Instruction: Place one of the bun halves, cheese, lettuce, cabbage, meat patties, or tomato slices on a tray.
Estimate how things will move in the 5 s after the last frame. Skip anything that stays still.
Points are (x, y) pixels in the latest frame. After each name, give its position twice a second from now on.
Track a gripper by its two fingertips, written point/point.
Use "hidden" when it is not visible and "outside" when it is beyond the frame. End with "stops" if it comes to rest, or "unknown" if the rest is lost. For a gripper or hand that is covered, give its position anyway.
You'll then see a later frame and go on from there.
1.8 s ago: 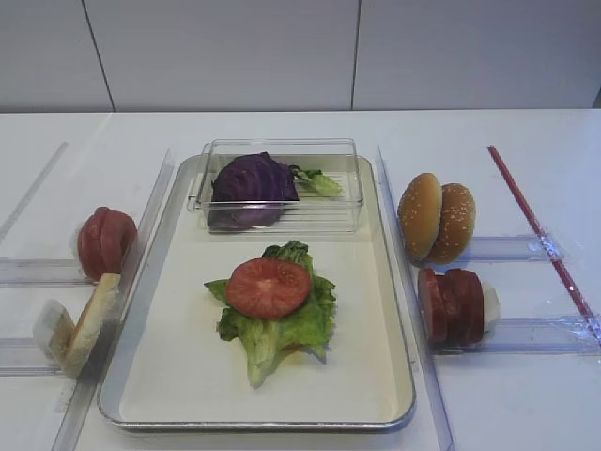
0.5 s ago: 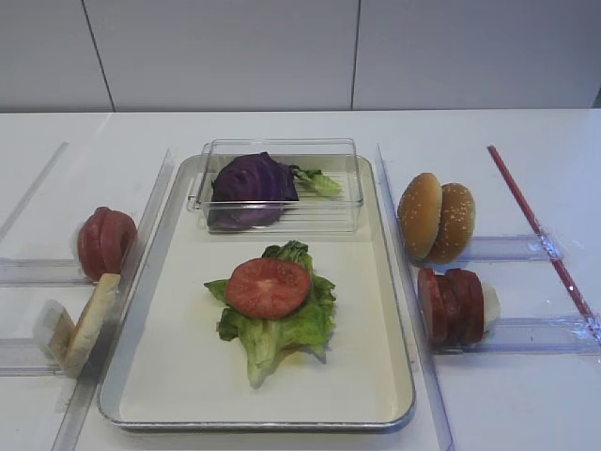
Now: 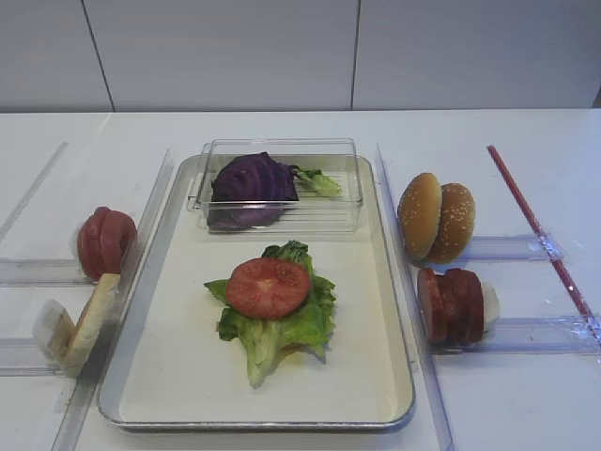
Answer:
robot's right gripper: outside outside outside (578, 204)/outside (534, 187)/(580, 194) (442, 230)/(494, 223) (413, 258)/(462, 246) (411, 283)/(457, 269) (410, 286)/(451, 278) (402, 271)/(443, 269) (407, 271)/(446, 269)

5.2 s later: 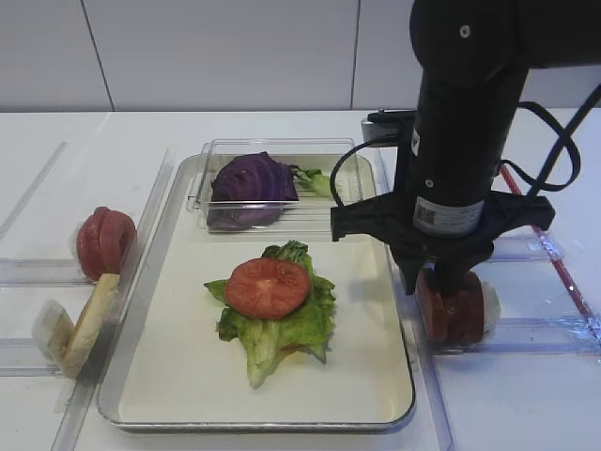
round pink meat slice: (433, 305) (434, 306) (435, 306) (423, 299) (362, 260) (301, 221) (241, 185) (190, 159) (226, 207) (246, 234) (253, 249)
robot's right gripper: (408, 283)/(440, 280) (419, 293)/(440, 291) (420, 295)/(433, 292) (423, 295)/(436, 292) (401, 247)/(414, 245) (336, 228)/(348, 230) (238, 165)/(248, 172) (183, 144)/(189, 154) (242, 202)/(247, 211) (261, 224)/(266, 232) (264, 239)/(270, 247)

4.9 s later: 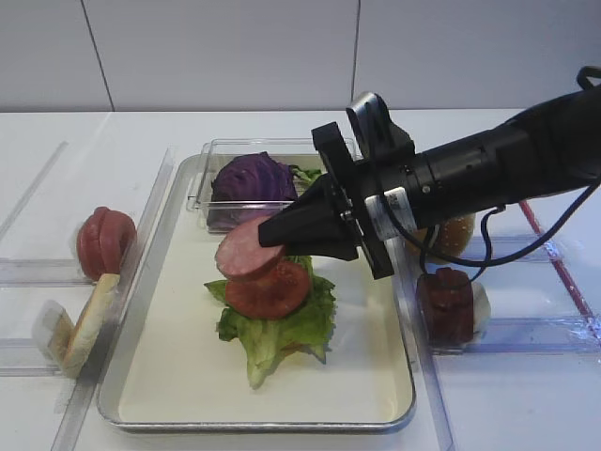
round pink meat slice: (252, 248) (257, 254) (261, 266) (262, 273) (265, 279) stops
robot's right gripper: (264, 237)/(269, 245) (267, 247)/(273, 254) (271, 259)/(276, 266) (273, 265)/(278, 272) (267, 258)/(283, 278) (276, 257)/(297, 277) (288, 239)/(313, 255) (308, 201)/(337, 212) (350, 131)/(381, 136) (454, 103)/(489, 93) (489, 87)/(524, 72)

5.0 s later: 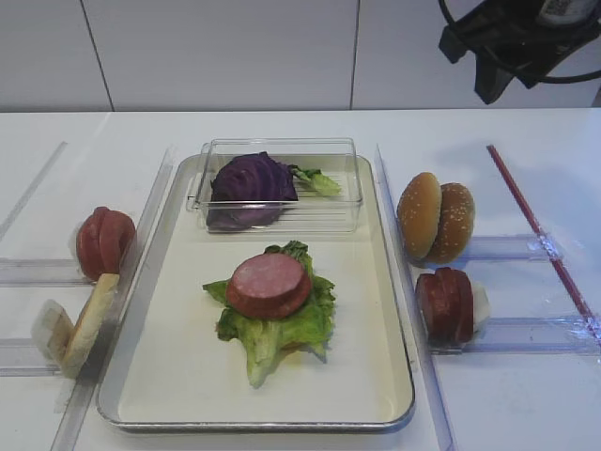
robot's right gripper: (489, 87)/(524, 72) (483, 89)/(519, 75) (550, 55)/(589, 47) outside outside stops

